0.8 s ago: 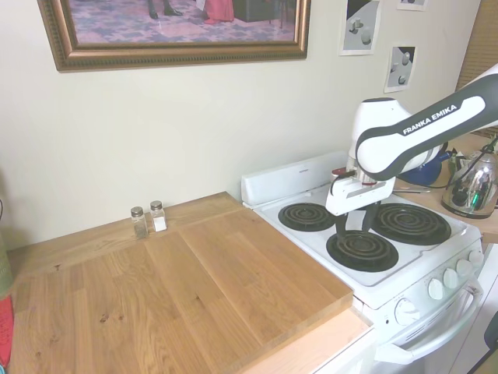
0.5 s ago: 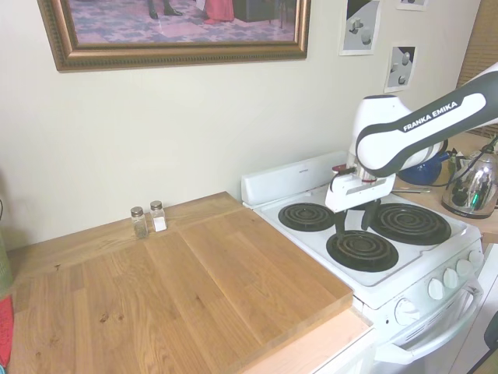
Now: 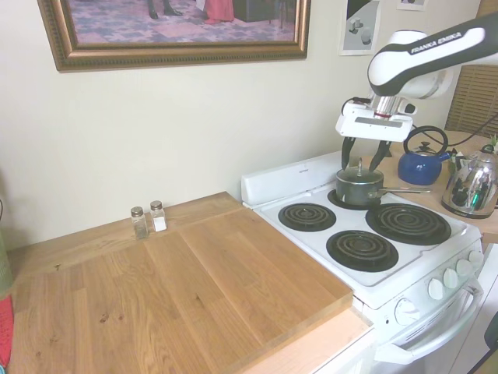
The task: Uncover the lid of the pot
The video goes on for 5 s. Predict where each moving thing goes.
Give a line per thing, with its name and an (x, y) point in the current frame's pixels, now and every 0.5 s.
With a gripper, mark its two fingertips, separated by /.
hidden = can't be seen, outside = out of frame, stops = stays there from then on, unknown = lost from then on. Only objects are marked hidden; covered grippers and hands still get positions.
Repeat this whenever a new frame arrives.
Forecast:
glass pot lid: (360, 174) (360, 174) (360, 174) (360, 174) (360, 174) (360, 174) (355, 155) (349, 132) (314, 153) (264, 195) (247, 225)
robot gripper: (343, 170)/(370, 172) (346, 166)/(372, 171) (355, 163)/(380, 168) (347, 163)/(369, 167) (353, 164)/(365, 167) (357, 165)/(362, 166) (352, 146)/(356, 146) (347, 122)/(350, 122) (312, 141)/(316, 140) (263, 182)/(267, 179) (245, 210)/(251, 207)

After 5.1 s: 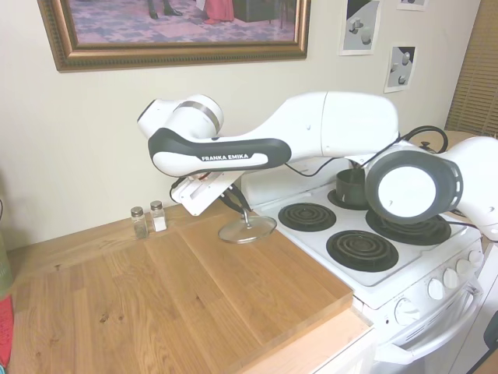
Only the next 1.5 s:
glass pot lid: (247, 228) (250, 241) (253, 245) (253, 245)
robot gripper: (245, 213)/(251, 210) (254, 229)/(258, 226) (257, 233)/(261, 230) (249, 233)/(261, 222)

